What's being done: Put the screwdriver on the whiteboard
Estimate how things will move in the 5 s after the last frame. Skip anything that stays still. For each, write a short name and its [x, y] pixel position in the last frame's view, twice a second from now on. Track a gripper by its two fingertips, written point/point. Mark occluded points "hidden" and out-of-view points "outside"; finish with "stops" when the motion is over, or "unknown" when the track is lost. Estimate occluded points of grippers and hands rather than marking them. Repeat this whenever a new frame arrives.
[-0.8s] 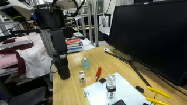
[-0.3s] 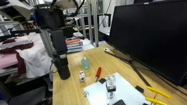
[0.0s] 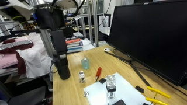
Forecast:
gripper: [66, 64]/[61, 59] [64, 82]/[59, 72] [63, 91]/[58, 78] [63, 98]/[58, 83] outside/[58, 95] outside/[57, 99] outside outside outside outside outside

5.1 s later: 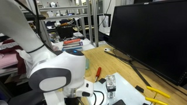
dark red-handled screwdriver: hidden [70, 102] [65, 96] [66, 94] [63, 95] [63, 94] [66, 92] [73, 90] [81, 90] [83, 91] [83, 90]
small clear glass bottle: [82, 77] [82, 77] [82, 77] [82, 77] [82, 77] [82, 77] [82, 77] [82, 77] [84, 75] [85, 73] [86, 73]
small round silver cap: hidden [86, 94] [86, 94] [86, 94] [86, 94] [86, 94] [86, 94] [86, 94] [88, 91] [89, 90] [89, 90]
gripper: outside outside/[72, 103] [72, 92]/[67, 90] [73, 89]/[68, 88] [66, 93]/[60, 92] [66, 93]/[60, 92] [65, 89]/[59, 90] [72, 87]/[67, 89] [79, 88]/[76, 91] [81, 88]/[79, 91] [82, 80]/[78, 86]

